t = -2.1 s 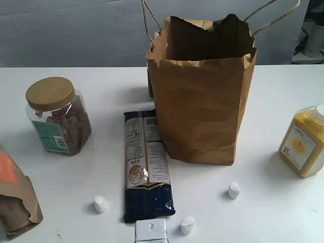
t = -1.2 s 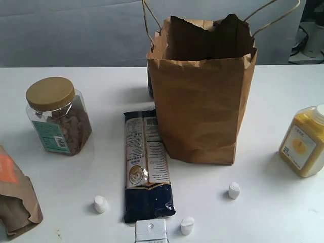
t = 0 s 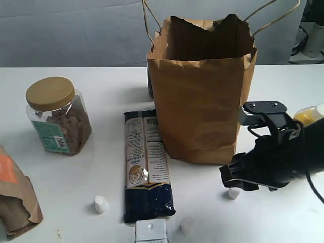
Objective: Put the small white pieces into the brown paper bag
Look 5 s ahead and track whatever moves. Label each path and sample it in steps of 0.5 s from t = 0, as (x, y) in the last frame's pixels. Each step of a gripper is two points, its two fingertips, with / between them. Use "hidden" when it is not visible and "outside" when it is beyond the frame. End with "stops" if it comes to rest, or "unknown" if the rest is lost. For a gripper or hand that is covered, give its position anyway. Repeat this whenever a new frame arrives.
small white marshmallow: (234, 190) hidden hidden hidden (207, 109) (214, 26) (195, 9) hidden hidden hidden hidden
open brown paper bag with handles: (201, 90) (201, 90) (201, 90) (201, 90) (201, 90) (201, 90) (201, 90) (201, 90) (201, 90) (217, 89) (212, 90)
robot's right gripper: (224, 182)/(244, 178) (224, 190)/(244, 187) (233, 192)/(236, 192) (218, 215)/(220, 214) (201, 135)/(202, 135) outside (171, 34)/(187, 35) (166, 33)/(192, 35) (183, 28)/(198, 27) (195, 41)/(233, 45) (200, 13)/(237, 22)

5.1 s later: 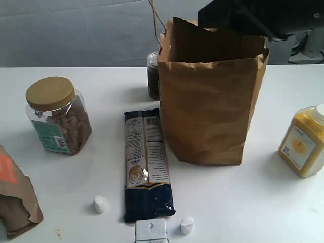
small white marshmallow: (187, 225) (187, 225) hidden hidden (187, 225) (189, 212) (191, 137) (191, 34) (204, 53) (199, 53) (211, 46)
robot's right gripper: (203, 22)/(232, 28) (214, 135)/(229, 133) (192, 208)/(213, 203) (184, 227)/(205, 218) (179, 224)/(194, 219) (186, 207)/(187, 207) (183, 121)/(185, 120) (191, 27)/(193, 27) (201, 46)/(205, 44) (193, 48)/(217, 37) (197, 35)/(232, 22)

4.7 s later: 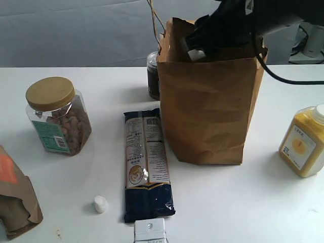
small white marshmallow: (196, 53) (220, 41) hidden hidden hidden hidden hidden hidden hidden hidden hidden
robot's right gripper: (195, 43)/(222, 32) (219, 30)/(232, 26) (223, 29)/(229, 27) (224, 13)/(243, 8) (145, 124)/(145, 124) (87, 213)/(111, 187) (70, 219)/(94, 197) (84, 208)/(106, 191) (97, 208)/(103, 203) (100, 161)/(101, 160) (169, 50)/(170, 50)

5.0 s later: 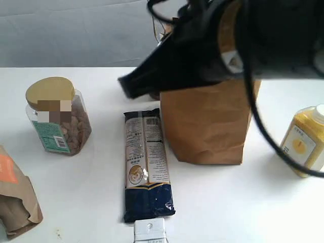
robot's right gripper: (169, 50)/(170, 50) (229, 16)/(230, 16) (208, 23)/(232, 19) (223, 13)/(233, 12) (227, 23)/(227, 23) (252, 70)/(252, 70) (310, 124)/(310, 124) outside outside stops

